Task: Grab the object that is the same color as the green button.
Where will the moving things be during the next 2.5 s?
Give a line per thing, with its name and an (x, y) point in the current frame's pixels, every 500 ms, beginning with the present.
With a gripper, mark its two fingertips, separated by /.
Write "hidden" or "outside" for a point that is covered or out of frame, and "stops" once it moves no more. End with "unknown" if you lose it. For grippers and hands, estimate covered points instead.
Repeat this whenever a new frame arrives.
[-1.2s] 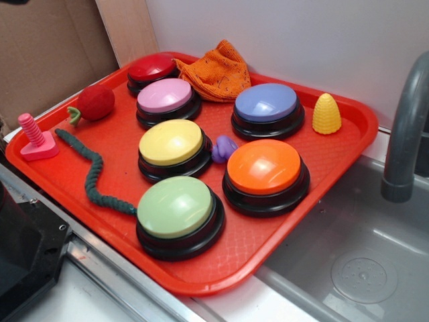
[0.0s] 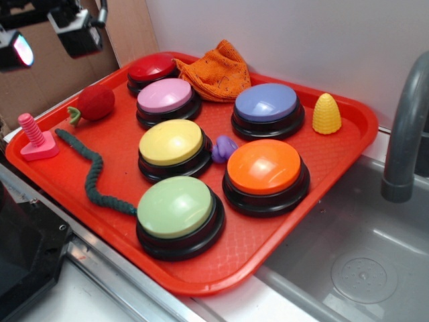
dark green rope: (93, 176) (93, 176) (93, 176) (93, 176) (89, 177) (78, 170)
robot's right gripper: (32, 68)/(88, 55) (45, 109)/(96, 92) (58, 144)/(105, 127) (70, 152)/(108, 137) (81, 149)/(99, 142) (79, 132)/(93, 129)

